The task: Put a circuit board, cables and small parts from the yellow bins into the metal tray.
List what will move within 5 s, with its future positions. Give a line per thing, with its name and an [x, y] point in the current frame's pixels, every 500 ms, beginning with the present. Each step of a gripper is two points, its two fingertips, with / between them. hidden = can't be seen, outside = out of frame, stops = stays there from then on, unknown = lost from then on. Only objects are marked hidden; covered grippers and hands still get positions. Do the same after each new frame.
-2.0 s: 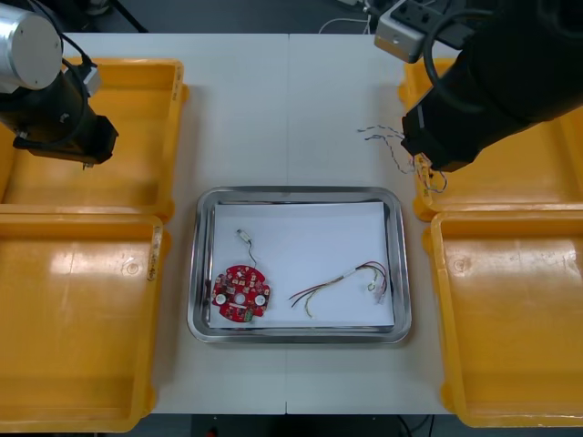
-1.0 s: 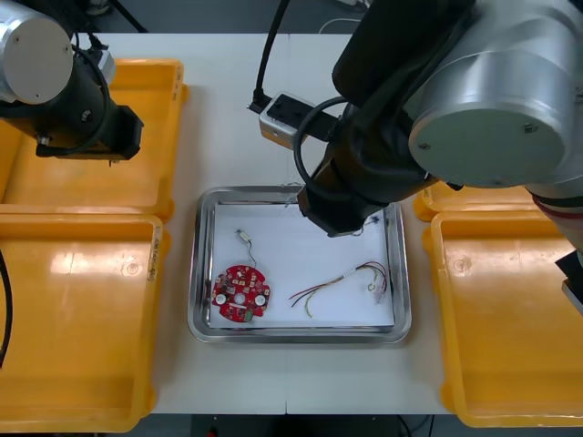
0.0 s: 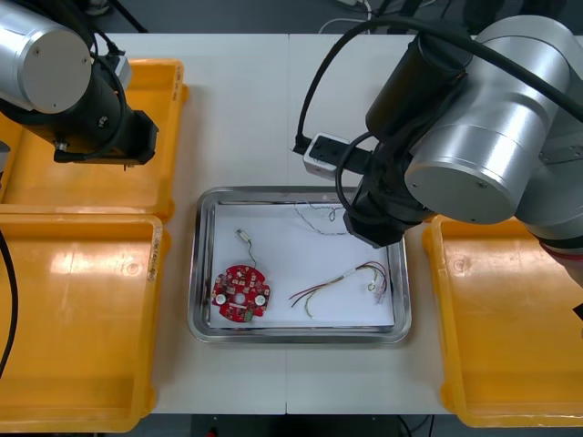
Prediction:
thin twisted multicolour wire: [343, 223] [340, 228] [337, 232] stops
small silver motor with wire lead: [135, 154] [136, 153] [137, 153] [138, 153] [138, 154] [138, 154] [138, 154] [140, 155] [142, 157] [156, 164] [199, 190]
robot's left gripper: [137, 157]/[130, 157] [138, 157]/[132, 157] [140, 157]/[133, 157] [140, 157]/[133, 157] [140, 157]/[133, 157] [140, 157]/[134, 157] [141, 157]/[134, 157] [142, 158]/[135, 157] [145, 160]/[138, 160] [158, 169]/[152, 169] [197, 193]/[191, 192]
robot's right gripper: [364, 211]/[365, 210] [378, 222]/[378, 221] [364, 219]/[365, 219] [357, 223]/[361, 217] [353, 234]/[367, 209] [366, 229]/[381, 203] [376, 181]/[396, 157] [435, 144]/[459, 123] [511, 131]/[542, 116] outside outside

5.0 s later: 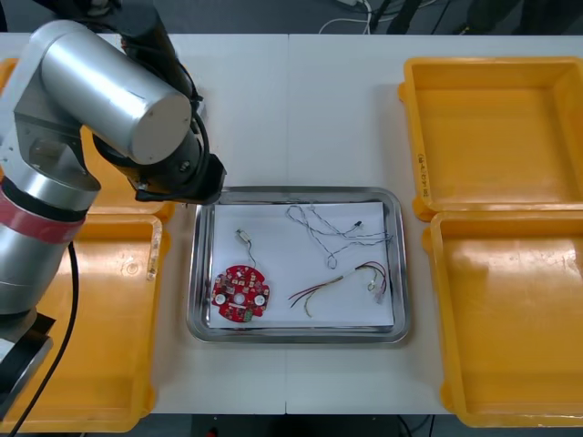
small silver motor with wire lead: [199, 190] hidden hidden hidden hidden [232, 250] stops
robot's left gripper: [197, 193]/[191, 192] [231, 224]/[225, 223] [250, 235]/[244, 235] [252, 236]/[242, 235] [260, 241]/[232, 240] [250, 237]/[221, 236] [225, 210]/[194, 211] [174, 181]/[141, 183] [111, 164]/[77, 164] [57, 191]/[21, 192] [18, 237]/outside
robot's right gripper: outside outside outside outside outside outside outside [576, 227]/outside [575, 228]/outside stops

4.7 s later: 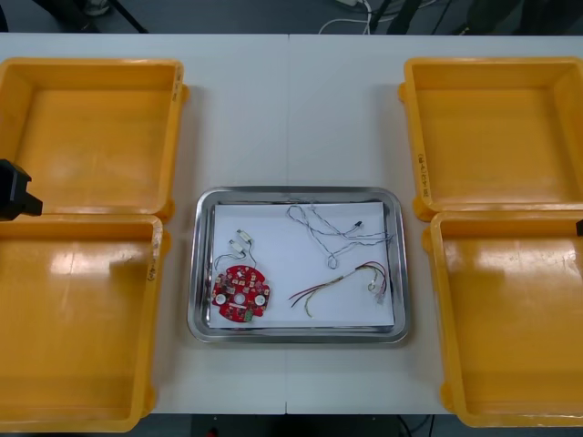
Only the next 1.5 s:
robot's left gripper: [42, 209]/[5, 211] [17, 248]/outside [29, 250]/outside [32, 250]/outside

